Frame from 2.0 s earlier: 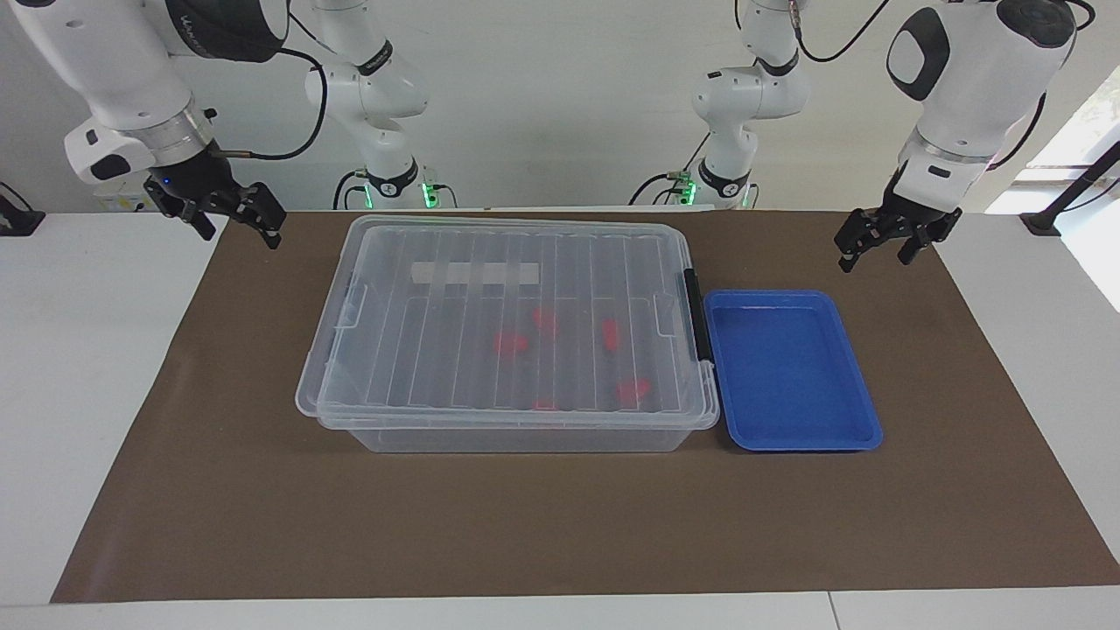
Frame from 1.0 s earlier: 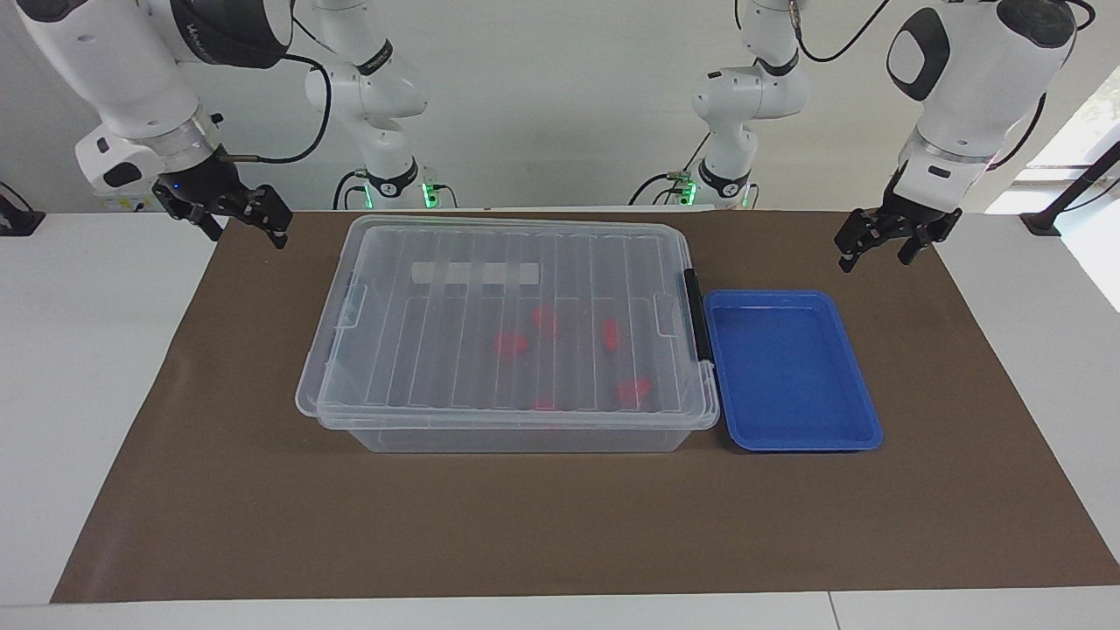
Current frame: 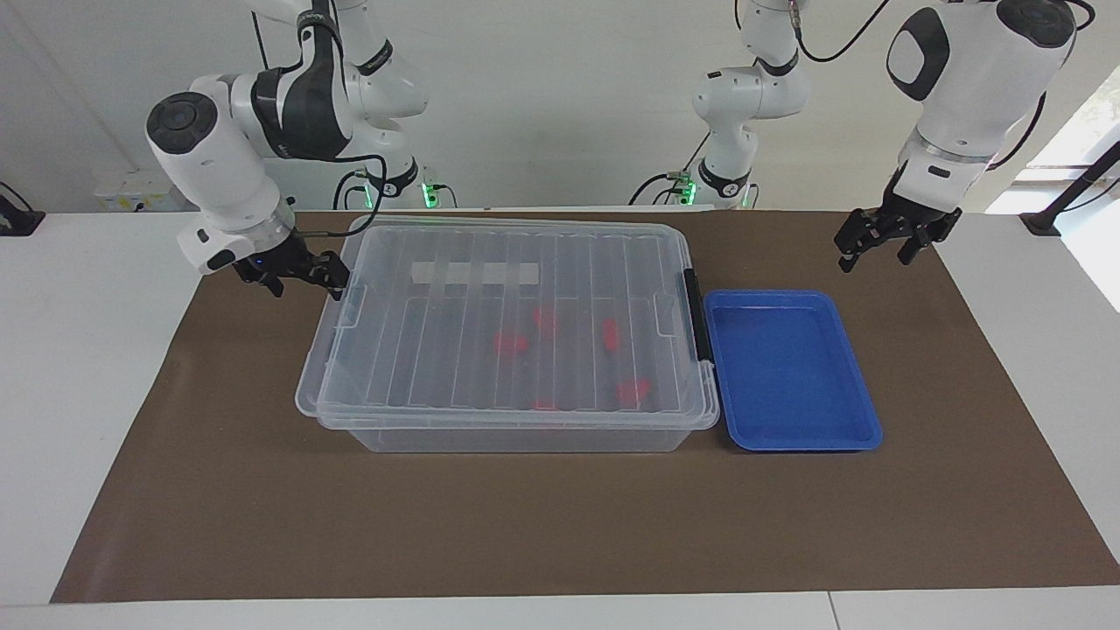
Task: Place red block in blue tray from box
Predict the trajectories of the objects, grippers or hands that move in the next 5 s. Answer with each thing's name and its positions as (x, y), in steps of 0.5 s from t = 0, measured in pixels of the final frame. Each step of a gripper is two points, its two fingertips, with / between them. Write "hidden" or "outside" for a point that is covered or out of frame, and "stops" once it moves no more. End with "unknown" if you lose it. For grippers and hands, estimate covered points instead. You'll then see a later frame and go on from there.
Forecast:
clear plastic box lid: (509, 319) (509, 319) (505, 319) (493, 319) (471, 319) (452, 319) (431, 319) (411, 319) (394, 318) (387, 317) (383, 317)
robot's left gripper: (851, 266)/(906, 258) (851, 266)/(906, 258) (849, 263)/(904, 254) (848, 262)/(902, 253) (829, 262)/(885, 255) (757, 257)/(815, 254) (699, 251)/(756, 249) (654, 257)/(708, 255) (620, 282)/(672, 279) (599, 310)/(647, 306) (600, 318)/(646, 314)
robot's right gripper: (281, 292)/(336, 295) (288, 298)/(342, 303) (288, 298)/(340, 303) (273, 298)/(326, 302) (249, 300)/(303, 302) (230, 299)/(285, 299) (210, 296)/(264, 296) (193, 297)/(249, 296) (172, 296)/(229, 294) stops

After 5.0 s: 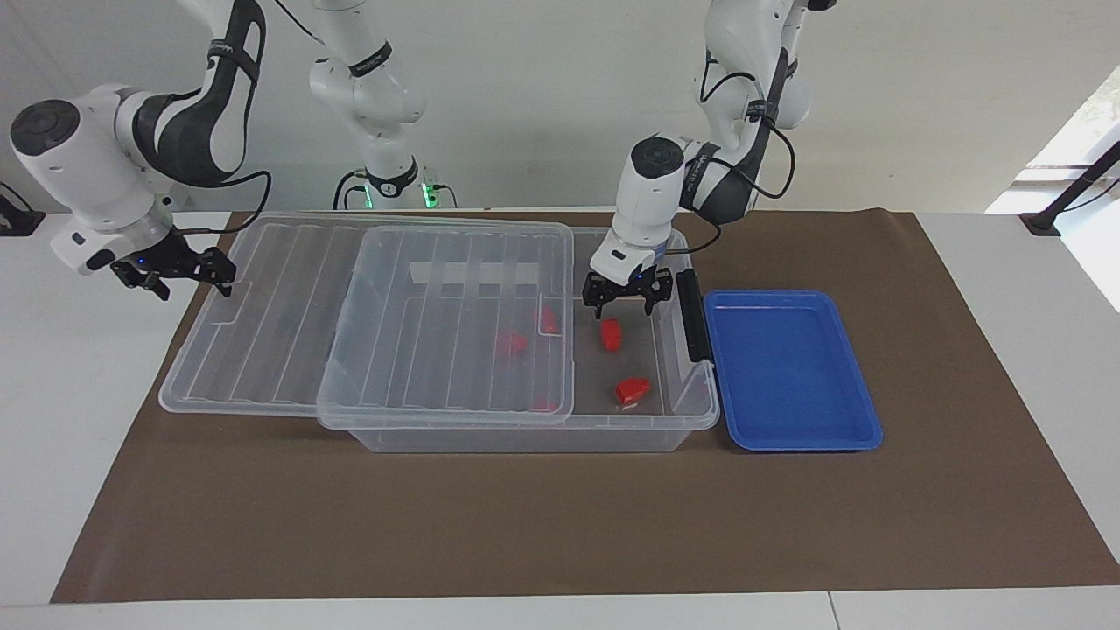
red block: (611, 334) (611, 334) (611, 334) (621, 324) (640, 299) (709, 291) (767, 310) (783, 348) (789, 361) stops
robot's left gripper: (600, 318)/(646, 314) (594, 333)/(638, 330) (596, 338)/(638, 332) (608, 339)/(624, 336) (628, 302)/(645, 299) (692, 288)/(711, 288) (767, 304)/(786, 304) (774, 349)/(792, 348) (776, 372)/(795, 371) (781, 359)/(828, 355) (821, 292)/(877, 289)
robot's right gripper: (166, 295)/(224, 292) (164, 293)/(222, 290) (180, 270)/(243, 268) (224, 238)/(285, 243) (238, 235)/(298, 239) (229, 232)/(290, 238) (215, 229)/(275, 236) stops

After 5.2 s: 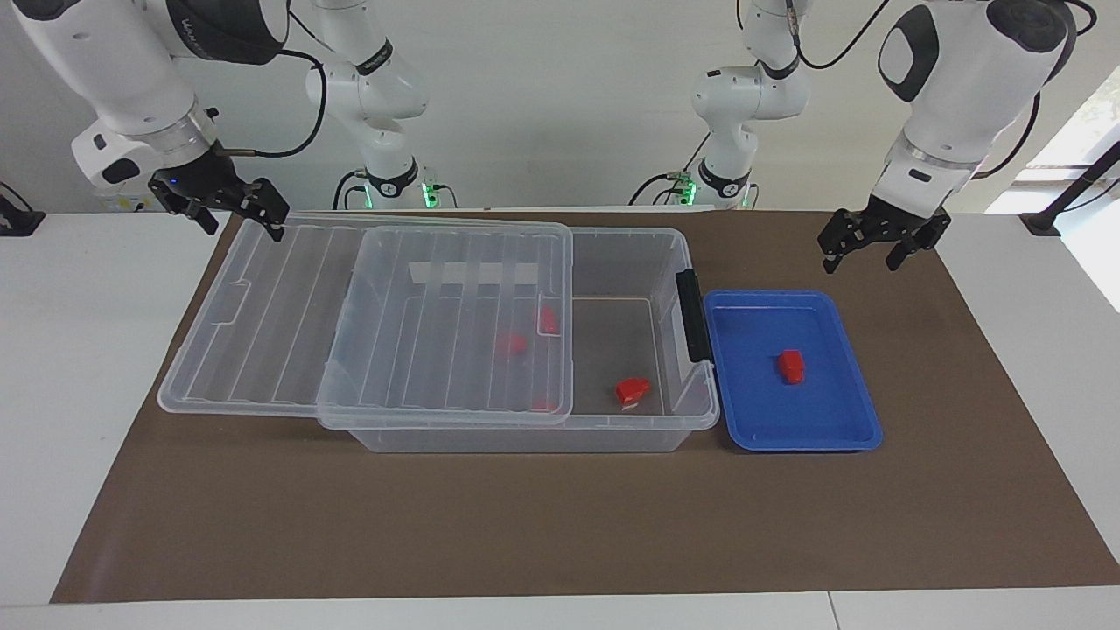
clear plastic box lid: (381, 317) (381, 317) (381, 317) (381, 317) (381, 317) (390, 317) (414, 319) (440, 320) (462, 321) (481, 322) (492, 322)
robot's right gripper: (215, 228)/(276, 235) (201, 247)/(264, 250) (177, 276)/(197, 276) (180, 291)/(180, 291) (199, 294)/(199, 294) (209, 297)/(210, 297) (231, 302)/(231, 302) (260, 307)/(260, 307) (276, 312)/(277, 312) (296, 314)/(297, 314) (306, 315)/(306, 315)

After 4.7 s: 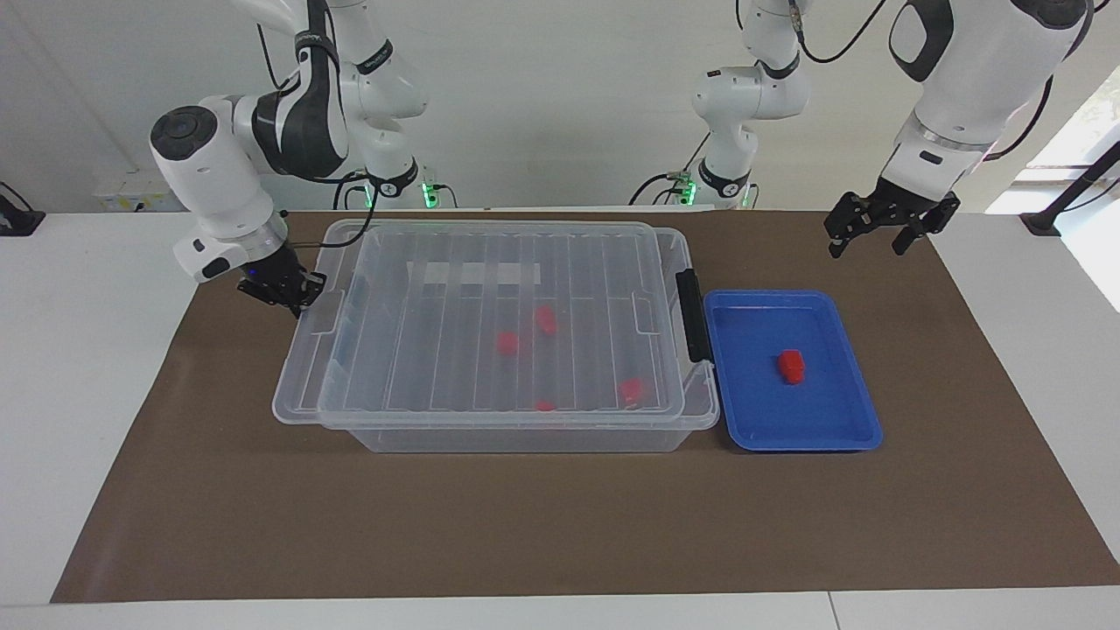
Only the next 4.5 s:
robot's right gripper: (302, 315)/(302, 315) (307, 315)/(308, 315) (309, 315)/(310, 315) (320, 314)/(320, 314) (320, 313)/(320, 313) (297, 269)/(298, 269) (257, 229)/(275, 231) (224, 224)/(283, 231) (226, 232)/(286, 239) (226, 233)/(286, 240)

